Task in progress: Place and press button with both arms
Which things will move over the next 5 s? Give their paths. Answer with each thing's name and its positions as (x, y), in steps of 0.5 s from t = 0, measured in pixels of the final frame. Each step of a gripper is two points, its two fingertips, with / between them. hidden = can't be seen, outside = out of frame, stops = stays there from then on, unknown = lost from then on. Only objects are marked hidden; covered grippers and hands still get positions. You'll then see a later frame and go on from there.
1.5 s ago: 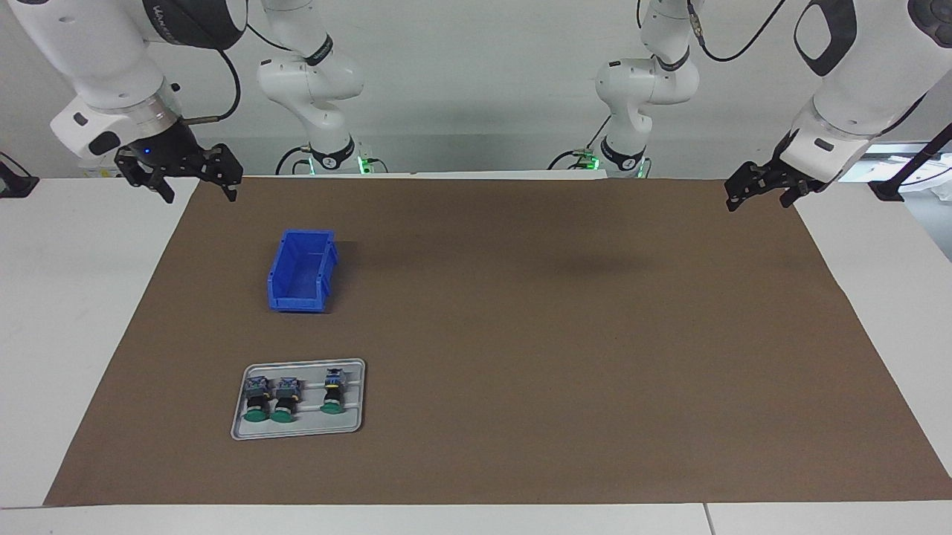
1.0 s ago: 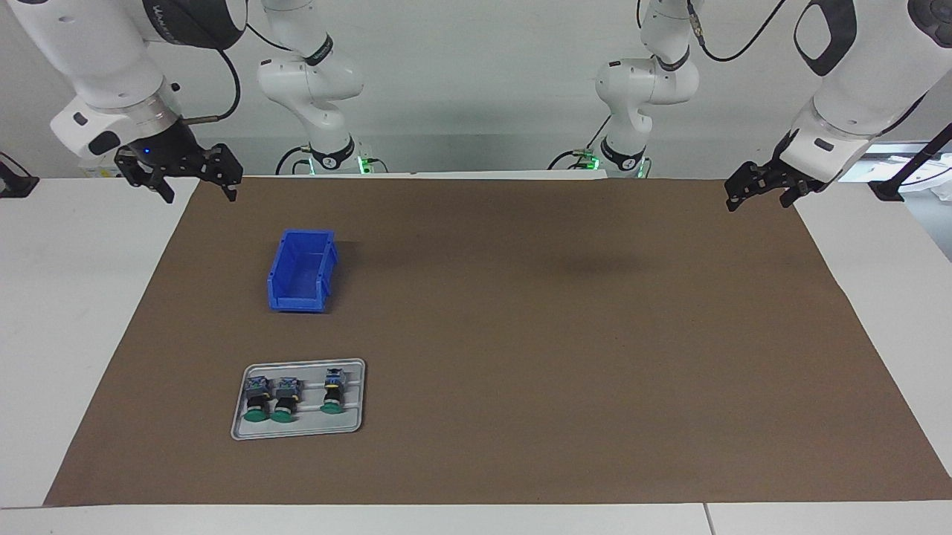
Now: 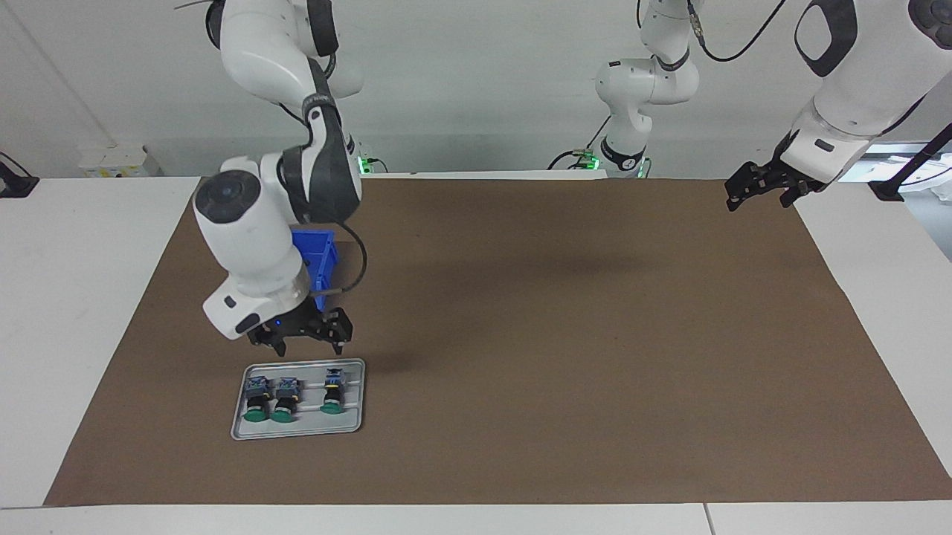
green push button: (333, 391) (333, 391) (333, 391) (333, 391) (346, 370) (402, 322) (477, 286) (503, 285) stops
robot's right gripper: (285, 352)/(337, 351) (313, 386)/(355, 387) (318, 385)/(355, 386) (329, 386)/(344, 386) (326, 370)/(342, 371) (396, 307)/(412, 310) (484, 267)/(496, 276) (516, 276)/(520, 289) (514, 286)/(515, 298) (511, 283)/(512, 296) (500, 261)/(505, 295)

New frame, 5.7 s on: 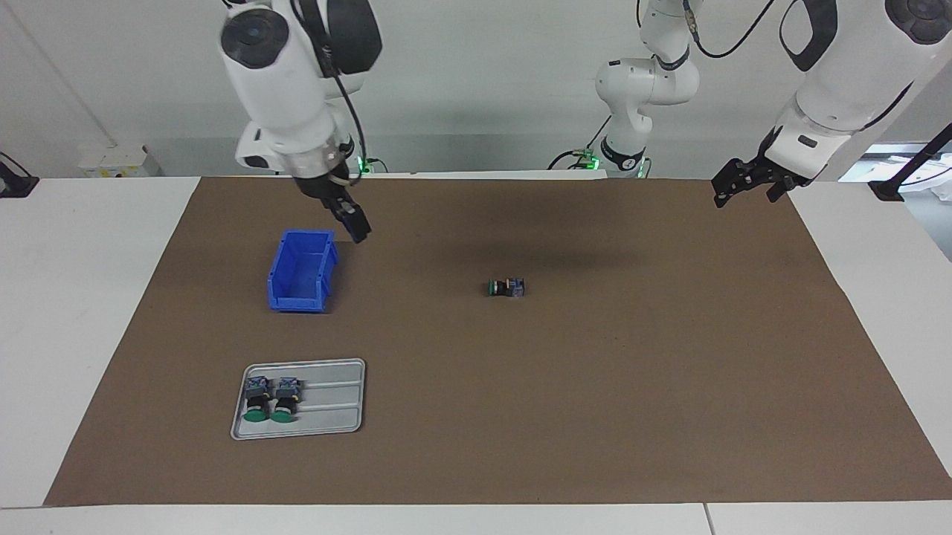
robot's left gripper: (722, 202)/(770, 197) (716, 205)/(762, 196) (675, 214)/(715, 197) (612, 231)/(636, 205) (548, 265)/(560, 232) (515, 282)/(517, 247) (502, 298)/(502, 264) (499, 301)/(499, 270) (500, 301)/(498, 274) (502, 299)/(500, 280) (502, 297)/(500, 285)
robot's right gripper: (335, 208)/(362, 240) (218, 174)/(261, 190) (194, 190)/(246, 191) stops

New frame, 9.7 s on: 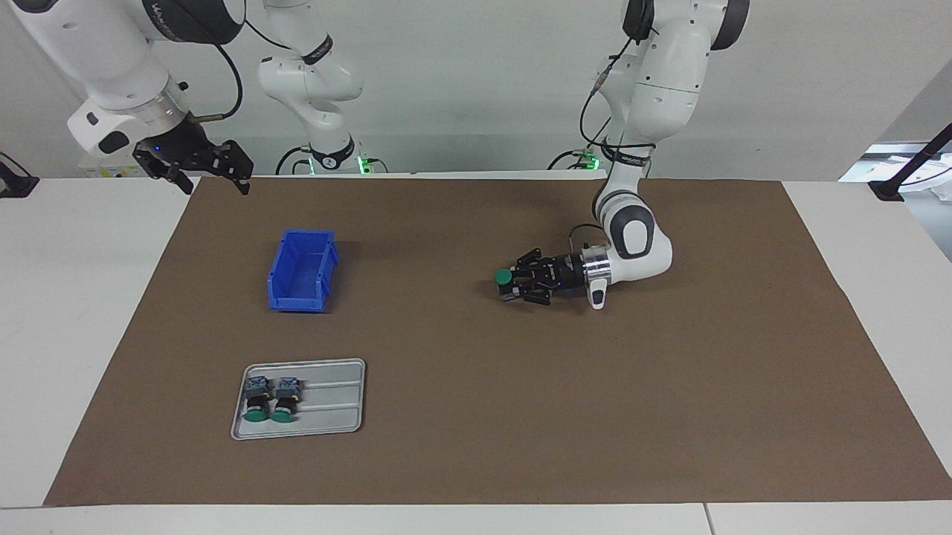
robot's left gripper: (503, 291)/(501, 280) (503, 292)/(501, 279) (506, 298)/(503, 278) (507, 297)/(502, 273) (507, 294)/(502, 269) (515, 291)/(508, 266) (508, 277)/(504, 261) (511, 272)/(510, 268) (505, 275)/(505, 273) stops

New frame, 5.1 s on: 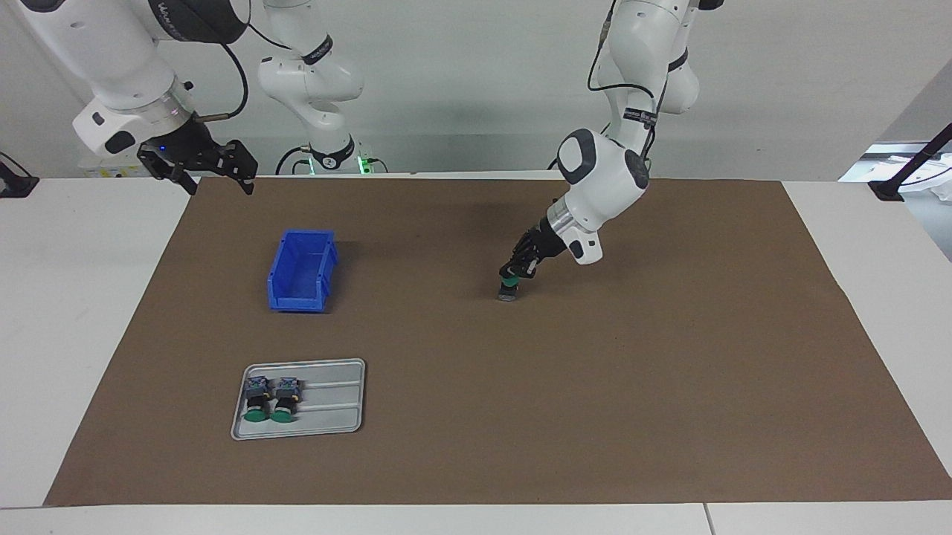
green push button: (509, 287) (509, 287) (509, 287) (509, 287) (509, 287) (509, 287) (509, 287) (509, 287) (507, 285) (436, 272) (360, 263)
robot's left gripper: (503, 276)/(503, 275) (504, 276)/(504, 275) (504, 276)/(505, 275) (522, 269)/(522, 268) (614, 273)/(615, 270) (676, 270)/(689, 253) (699, 236)/(733, 217) (748, 205)/(788, 189) (747, 199)/(790, 184) (743, 208)/(785, 192) (739, 209)/(781, 195)
robot's right gripper: (196, 190)/(248, 190) (196, 190)/(248, 190) (196, 190)/(249, 190) (250, 200)/(303, 195) (361, 230)/(411, 227) (494, 268)/(539, 267) (487, 292)/(528, 293) (489, 289)/(526, 289) (501, 293)/(519, 293) (449, 289)/(469, 288) (297, 260)/(319, 253)

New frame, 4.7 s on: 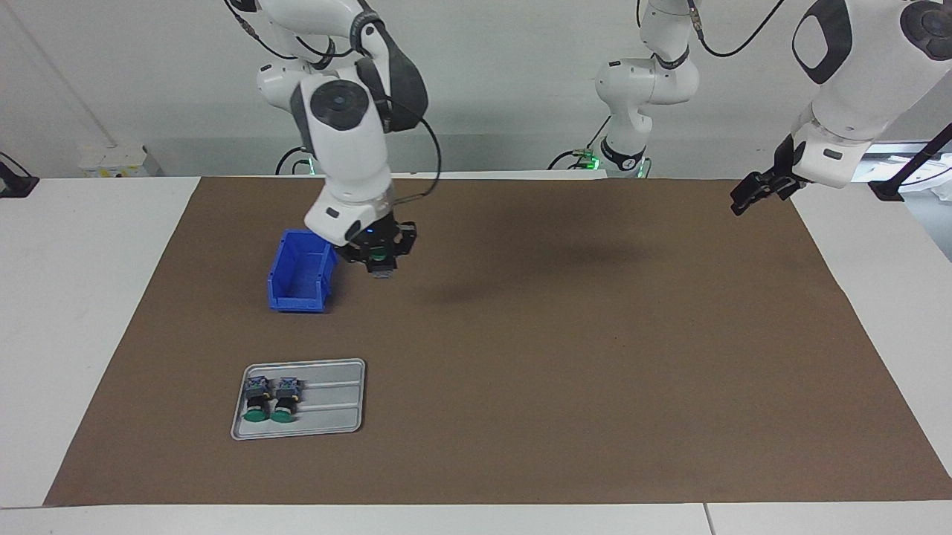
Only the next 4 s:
green push button: (381, 263) (345, 264) (310, 264) (291, 266) (295, 270) (300, 274) stops
robot's right gripper: (380, 271)/(401, 269) (261, 267)/(282, 258) (273, 275)/(288, 262) (292, 281)/(303, 267) (304, 284)/(315, 270) (300, 287)/(315, 266) (278, 283)/(304, 249) (231, 241)/(279, 214) (190, 202)/(249, 193)

